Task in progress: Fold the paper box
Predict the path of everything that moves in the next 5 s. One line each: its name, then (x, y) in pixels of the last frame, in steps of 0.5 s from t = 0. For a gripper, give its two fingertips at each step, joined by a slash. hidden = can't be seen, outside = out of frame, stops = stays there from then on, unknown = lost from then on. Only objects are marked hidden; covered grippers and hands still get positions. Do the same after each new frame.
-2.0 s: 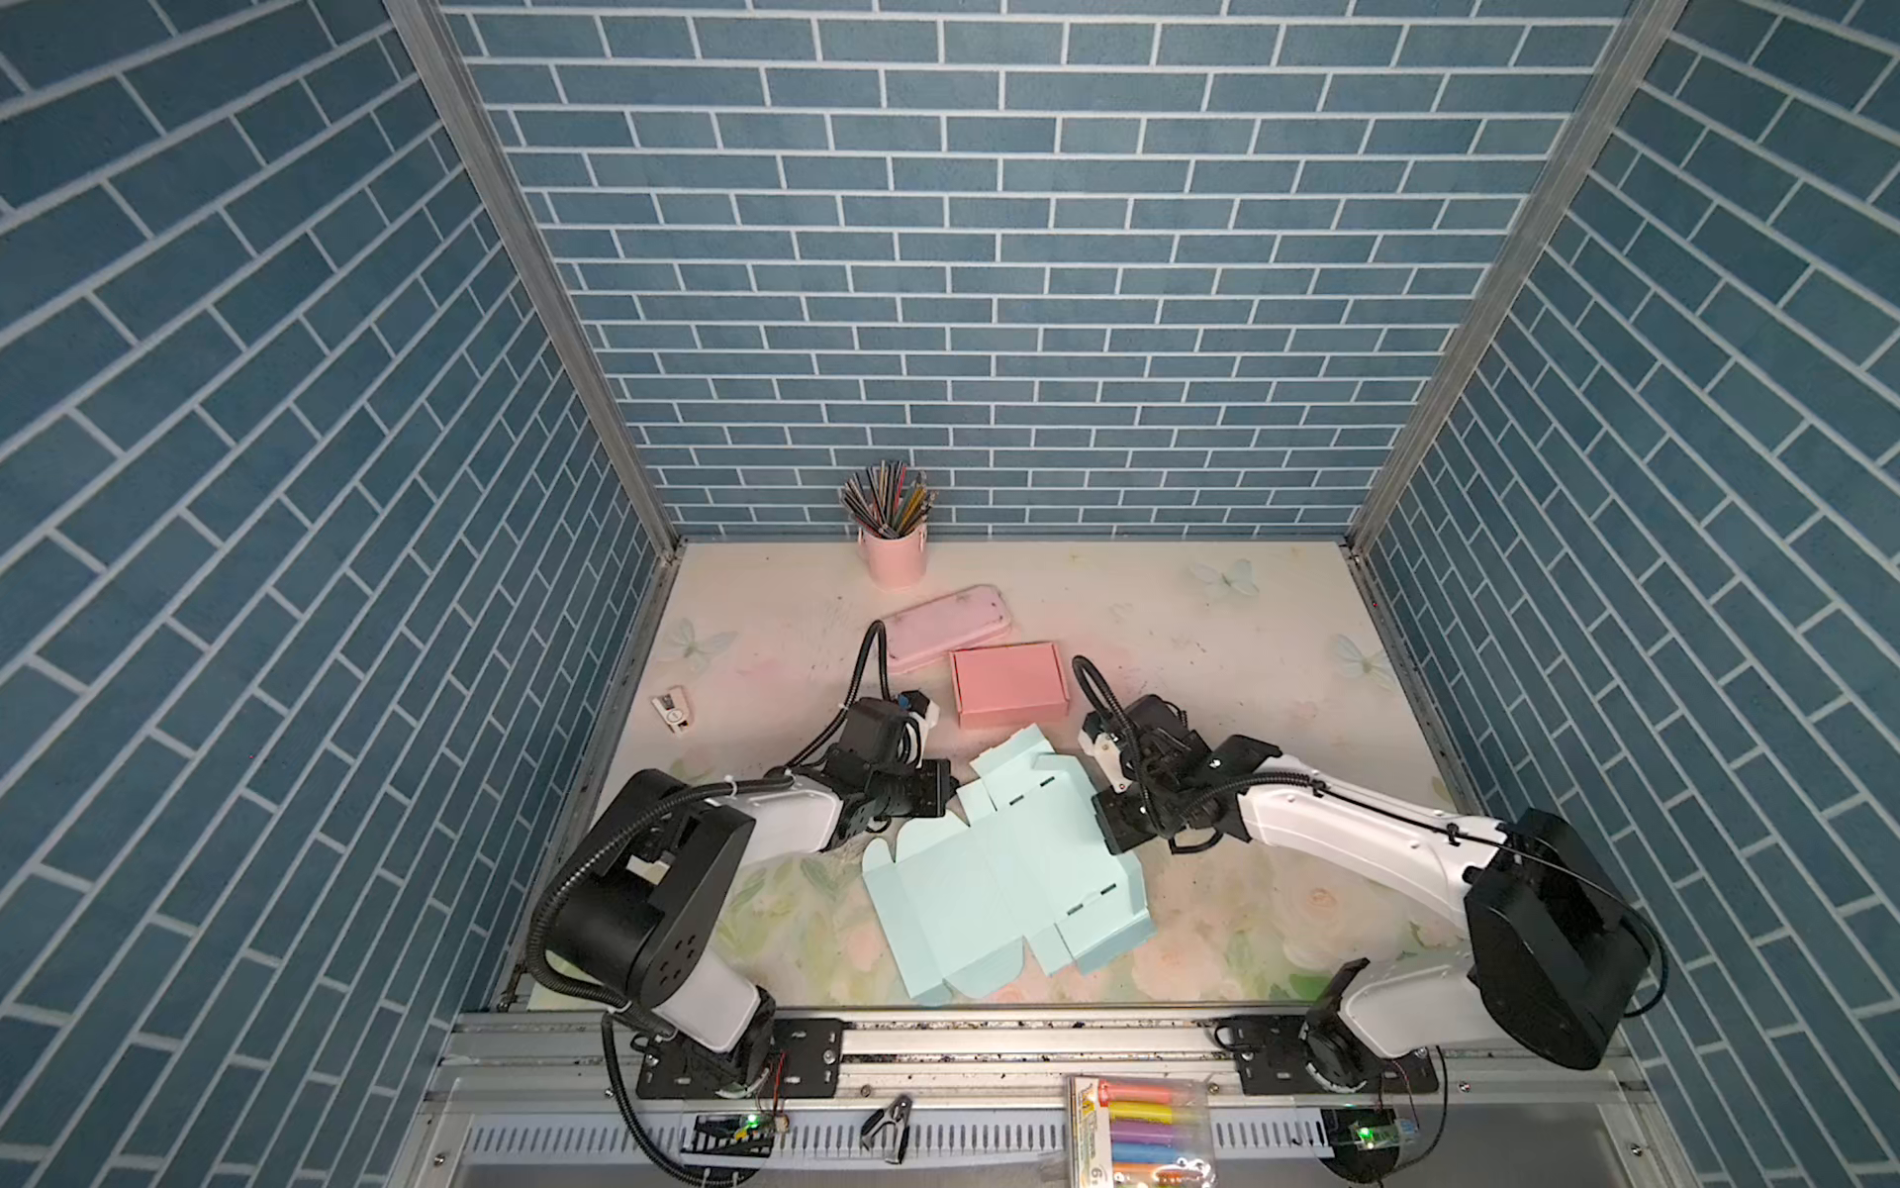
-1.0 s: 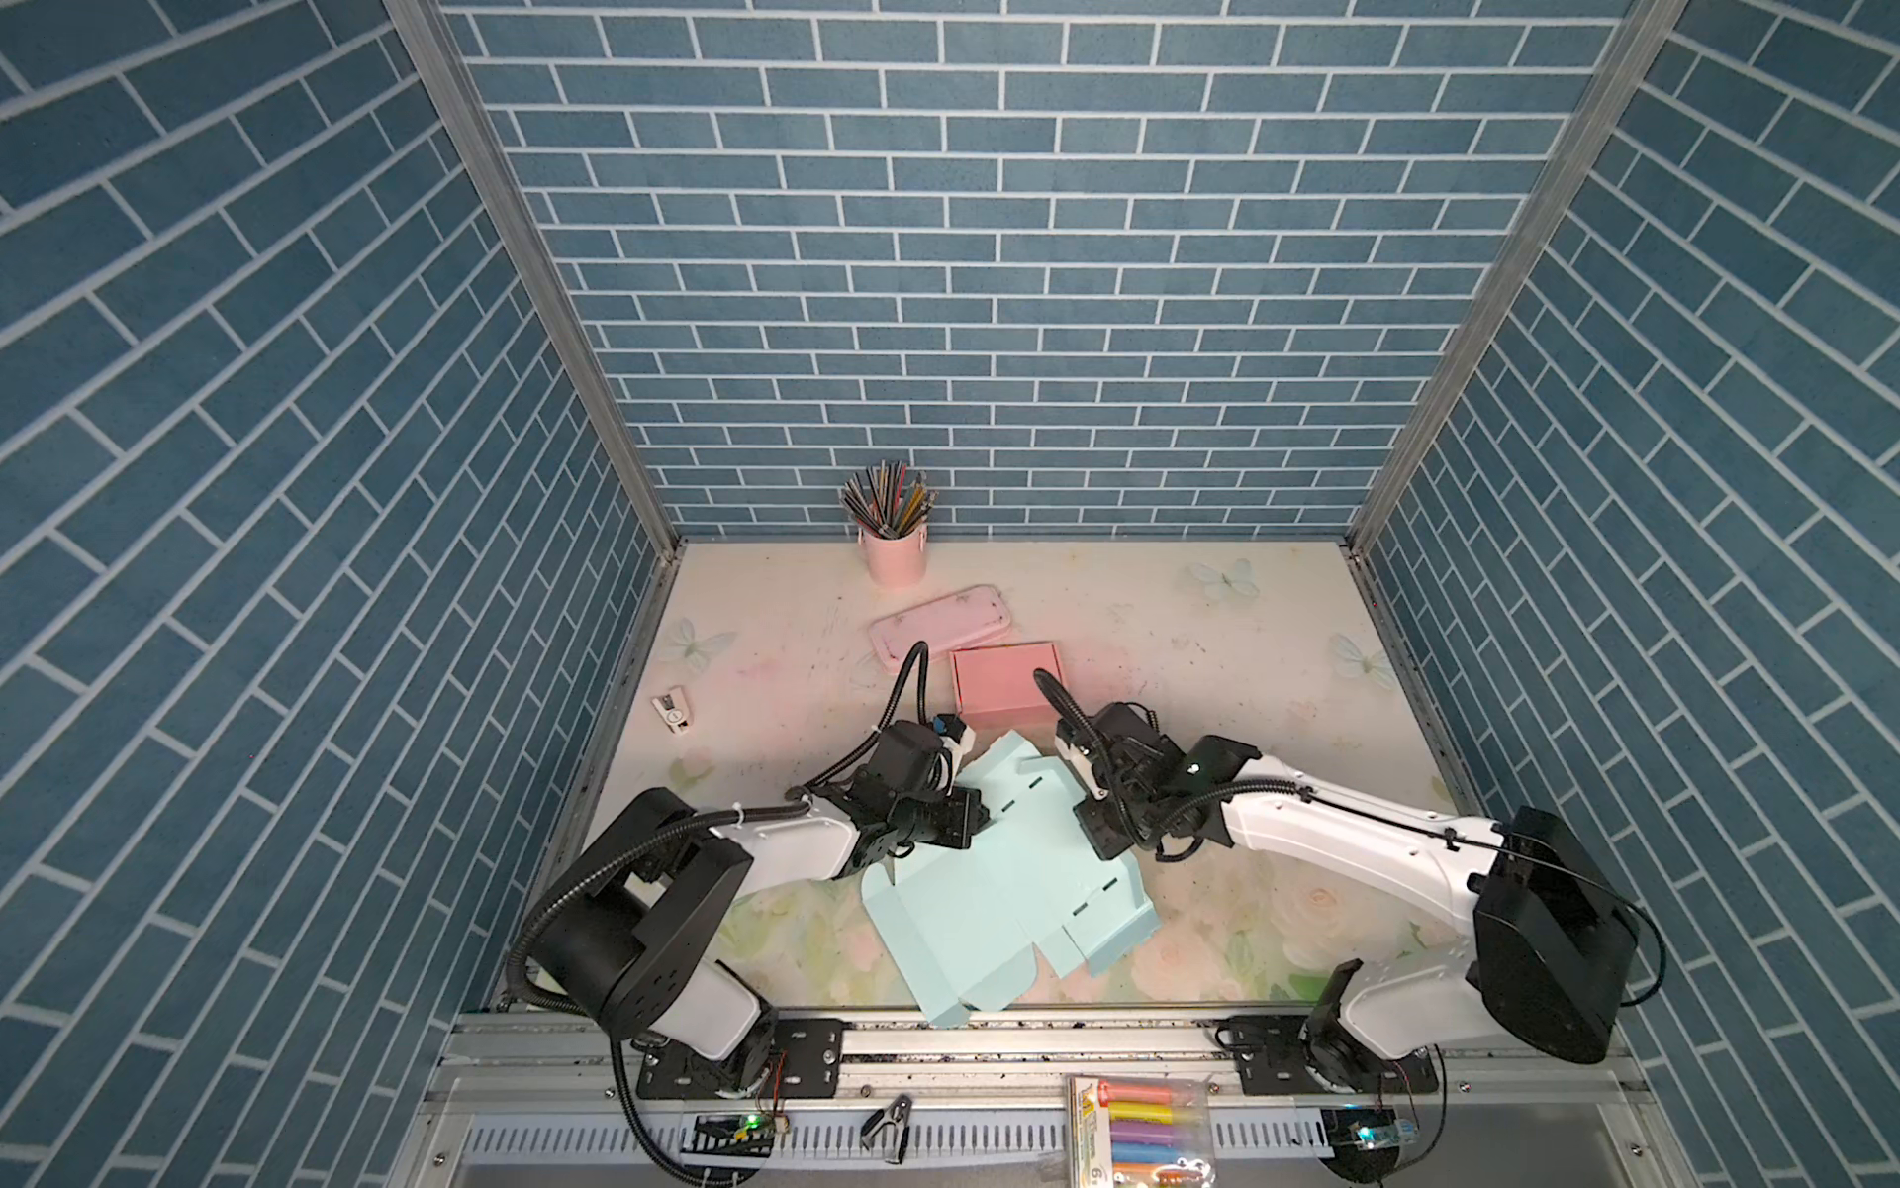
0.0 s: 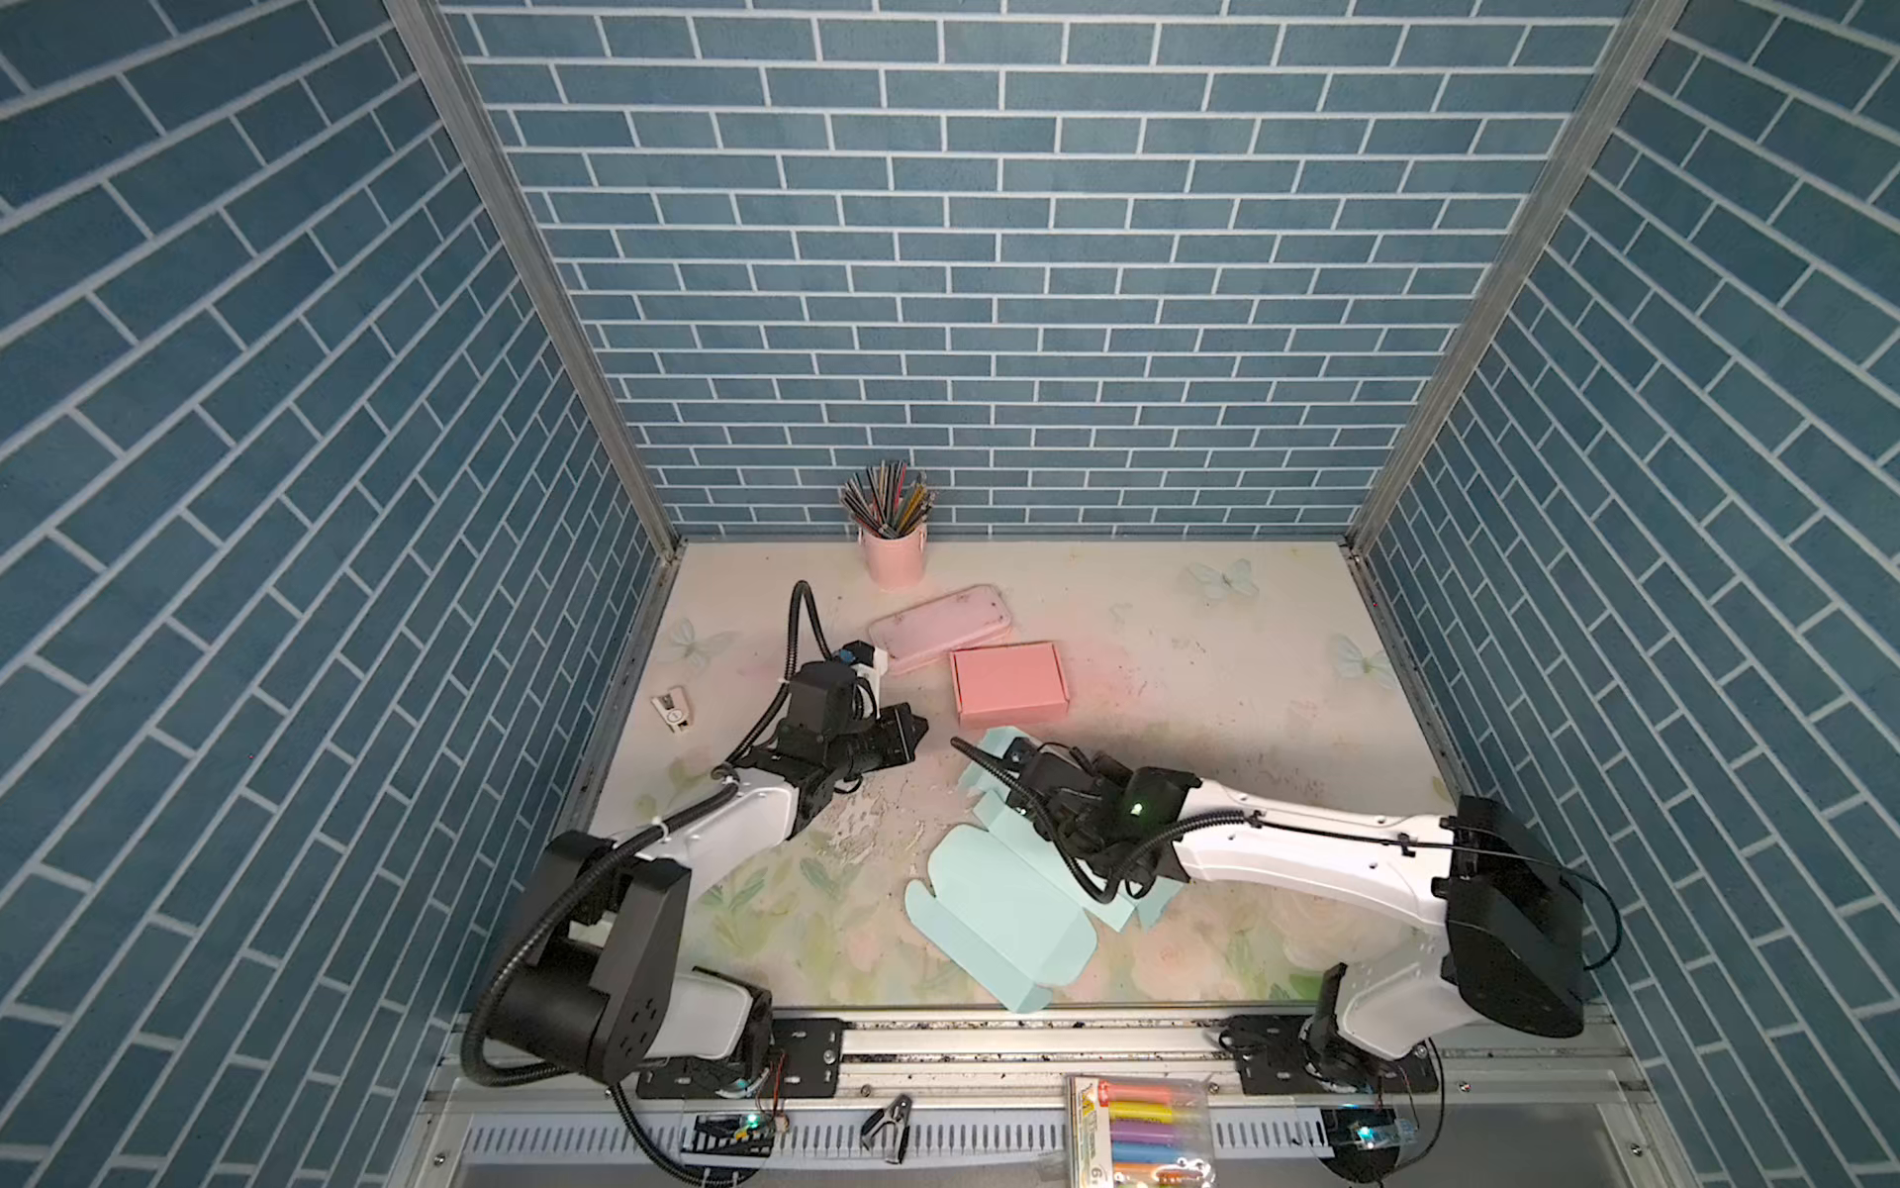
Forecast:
light blue paper box: (1033, 870) (1039, 876) (1042, 885) (1051, 894) (1062, 892) stops
robot's left gripper: (925, 725)/(926, 725) (968, 736)/(968, 736) (984, 760)/(987, 760) (994, 792)/(999, 792) (976, 817)/(988, 820) (972, 830)/(989, 836) (967, 822)/(988, 832) (959, 839)/(983, 851) (965, 833)/(994, 851) (988, 824)/(1016, 844) (993, 821)/(1011, 834)
robot's right gripper: (1095, 784)/(1096, 783) (1092, 782)/(1092, 781) (1085, 783)/(1085, 781) (1080, 791)/(1080, 789) (1081, 802)/(1081, 801) (1081, 796)/(1082, 795) (1079, 798)/(1079, 797) (1072, 803)/(1072, 801) stops

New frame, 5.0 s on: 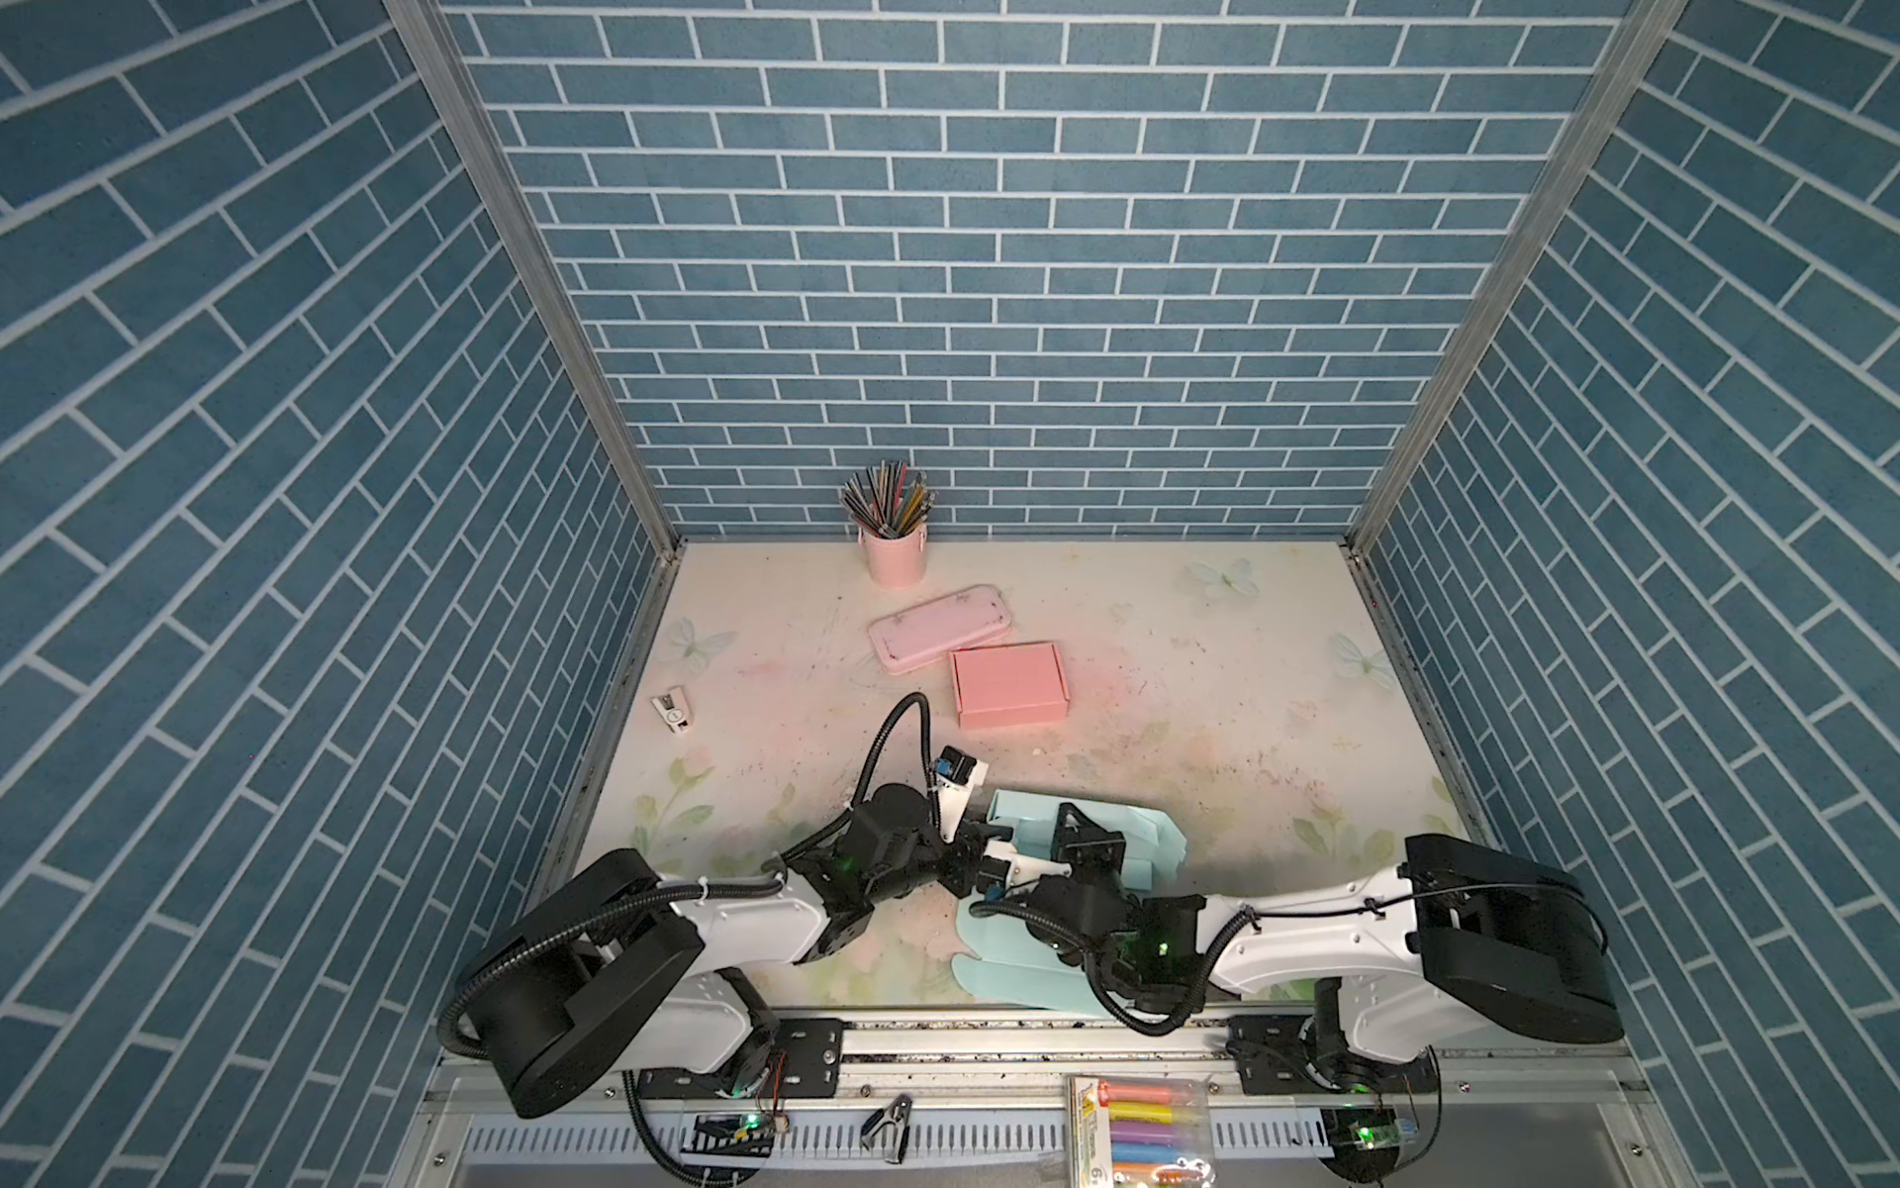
light blue paper box: (1072, 897) (1033, 903) (1027, 894) (1034, 879) (1053, 865) (1048, 875) (1031, 876) stops
robot's left gripper: (993, 821)/(1011, 834) (990, 814)/(997, 819) (983, 807)/(988, 810) (983, 789)/(989, 792) (1009, 773)/(1014, 776) (1017, 786)/(1023, 790) (1009, 781)/(1016, 784) (1006, 780)/(1016, 785) (997, 789)/(1010, 796) stops
robot's right gripper: (1066, 808)/(1066, 807) (1052, 821)/(1055, 809) (1008, 803)/(1039, 754) (1051, 703)/(1091, 680) (1050, 761)/(1080, 749) (1034, 781)/(1059, 777) (1030, 788)/(1049, 788) stops

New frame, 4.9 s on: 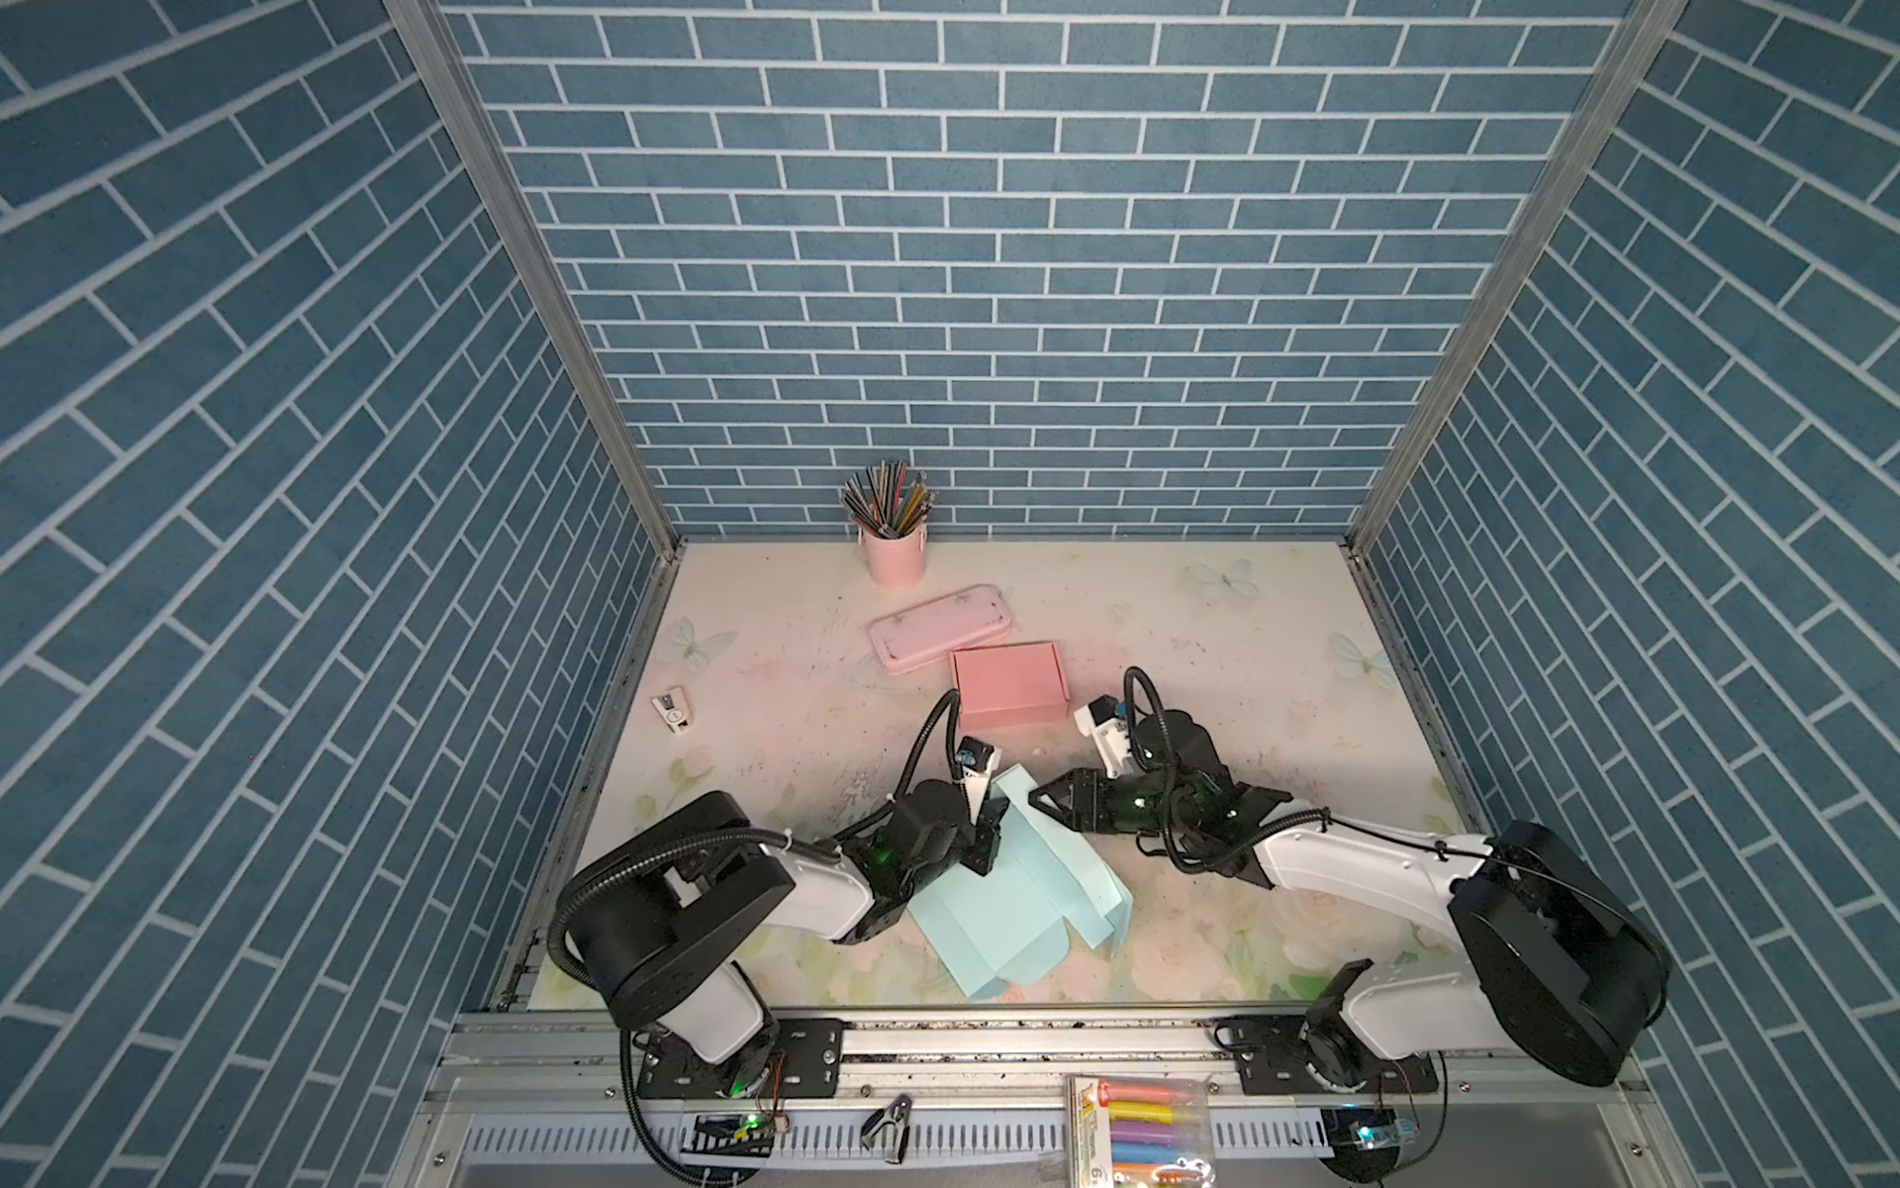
light blue paper box: (1015, 879) (1033, 879) (1033, 879) (1038, 879) (1037, 860) (1015, 839) (1009, 832) (994, 805) (980, 775) (997, 772) (1000, 779)
robot's left gripper: (995, 796)/(1007, 803) (1001, 797)/(1007, 801) (1001, 791)/(1011, 797) (1002, 796)/(1006, 798) (988, 781)/(992, 782) (955, 766)/(960, 767) (961, 757)/(965, 757) (934, 748)/(937, 749) (909, 725)/(913, 725) (931, 715)/(935, 715) (940, 723)/(943, 723)
robot's right gripper: (1032, 797)/(1048, 799) (1037, 790)/(1053, 792) (1038, 792)/(1055, 794) (1050, 781)/(1068, 780) (1095, 733)/(1107, 728) (1087, 763)/(1087, 762) (1078, 777)/(1078, 777) (1077, 758)/(1078, 758) (1116, 766)/(1116, 766) (1097, 754)/(1098, 754) (1087, 747)/(1088, 747)

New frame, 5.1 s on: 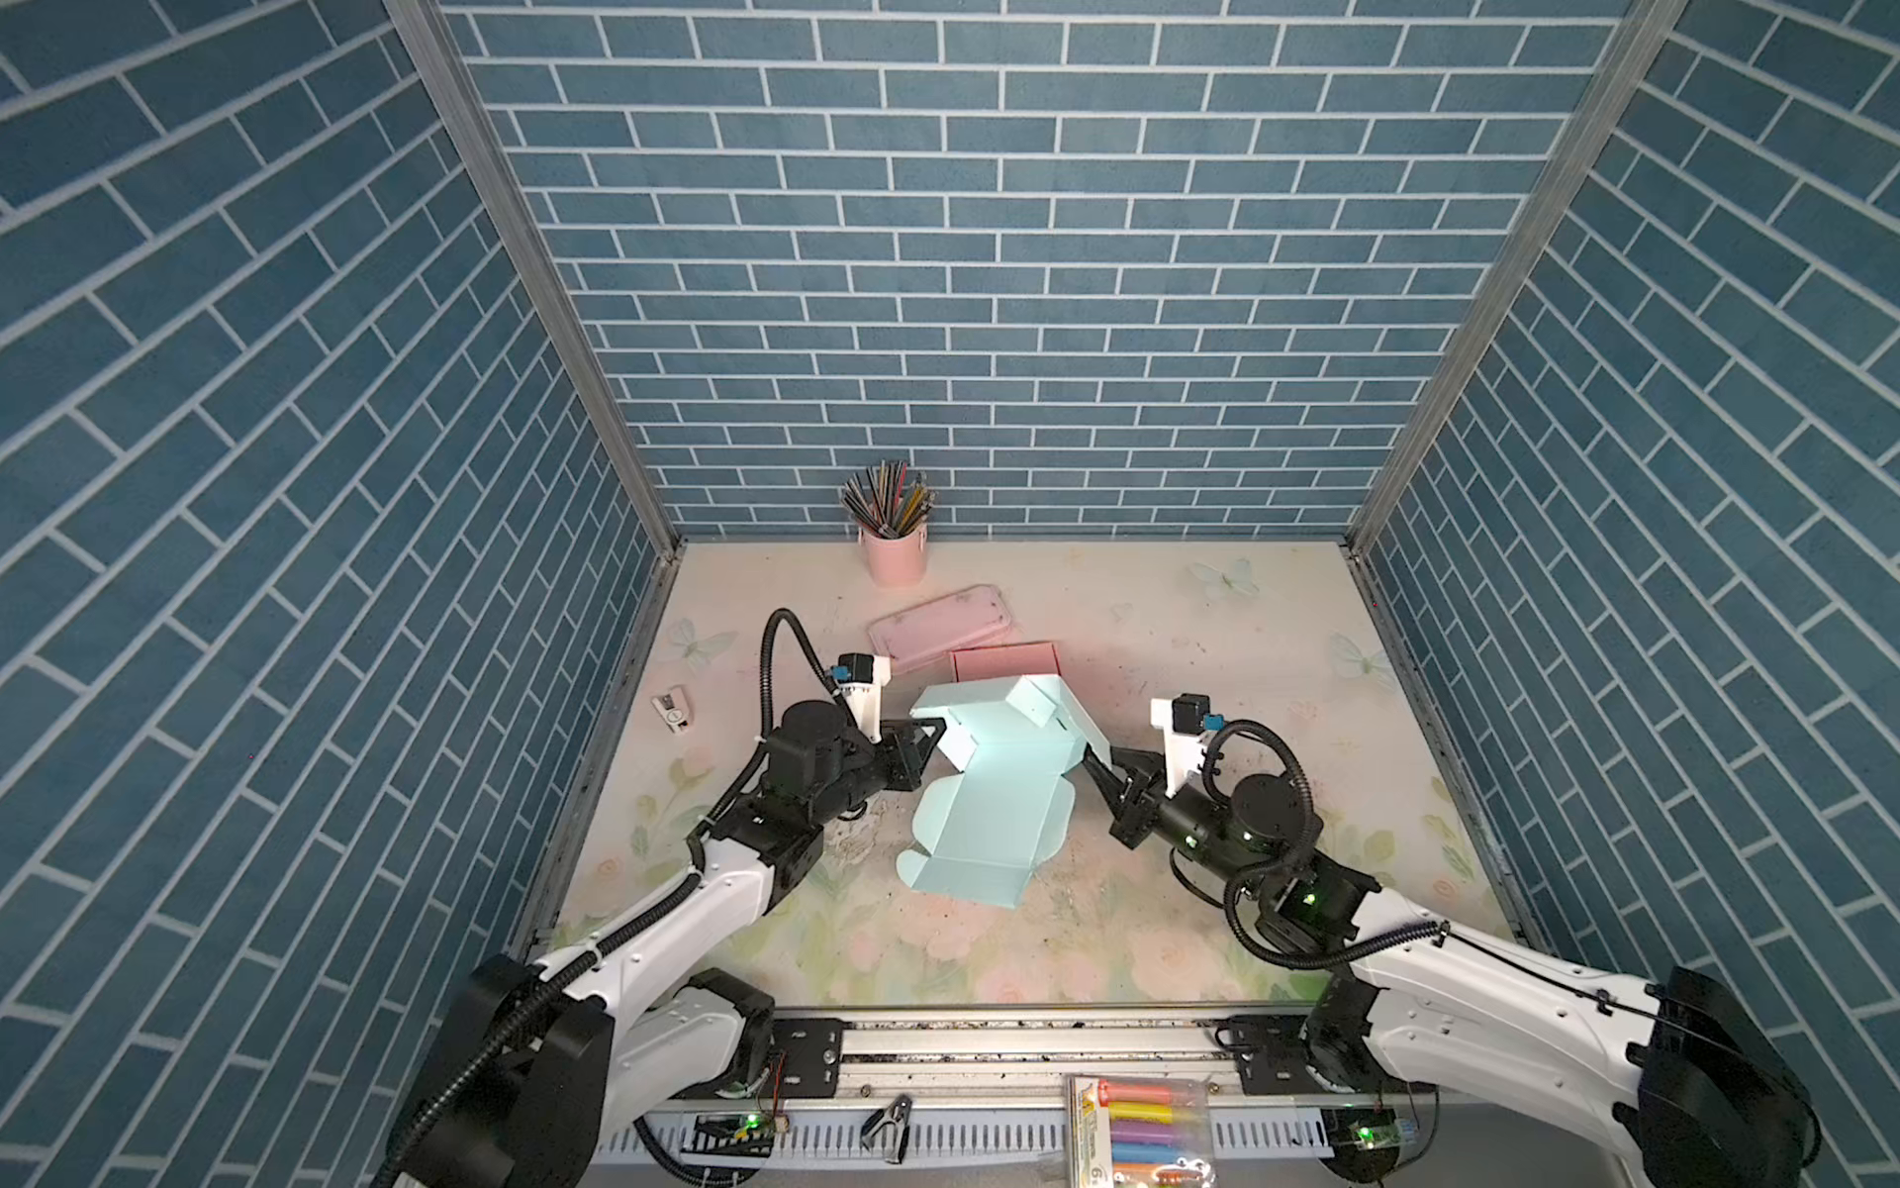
robot's right gripper: (1082, 747)/(1082, 747) (1066, 740)/(1066, 740) (1080, 752)/(1086, 749) (1105, 743)/(1115, 733) (1069, 750)/(1078, 738) (1054, 752)/(1061, 742) (1047, 751)/(1055, 740) (1074, 738)/(1086, 726) (1053, 741)/(1063, 729) (1016, 748)/(1028, 735) (1001, 721)/(1024, 706)

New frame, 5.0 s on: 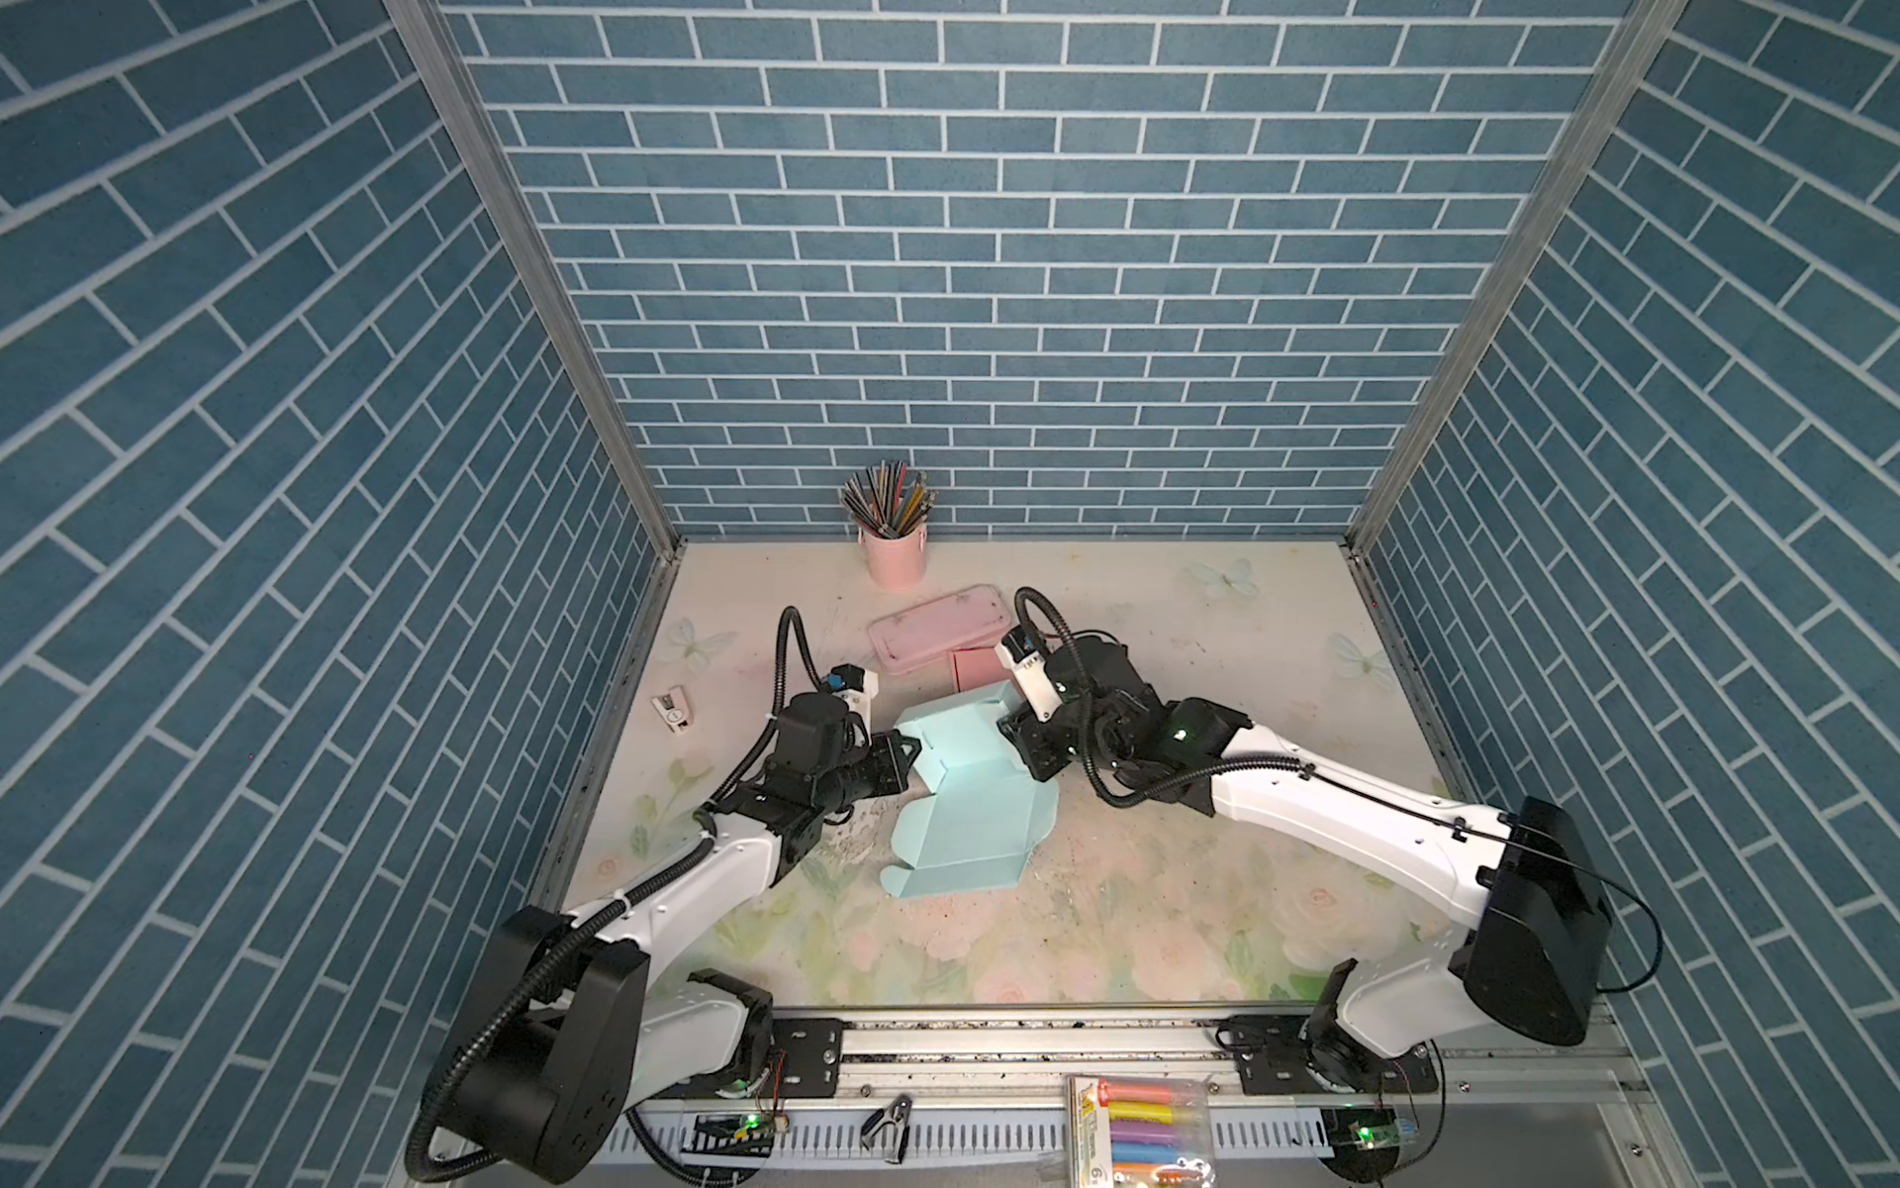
light blue paper box: (974, 787) (986, 787) (1018, 787) (1027, 787) (1024, 789) (1020, 791) (1015, 793) (1013, 799) (1018, 797) stops
robot's left gripper: (917, 746)/(920, 745) (926, 754)/(929, 753) (952, 758)/(955, 757) stops
robot's right gripper: (1002, 723)/(1025, 708) (1009, 708)/(1030, 696) (1050, 692)/(1055, 689) (1055, 688)/(1059, 685) (1056, 688)/(1060, 685) (1049, 690)/(1053, 688) (1040, 699)/(1055, 688) (1034, 718)/(1062, 698) (1031, 733)/(1061, 713) (1036, 729)/(1063, 713) (1051, 712)/(1072, 701)

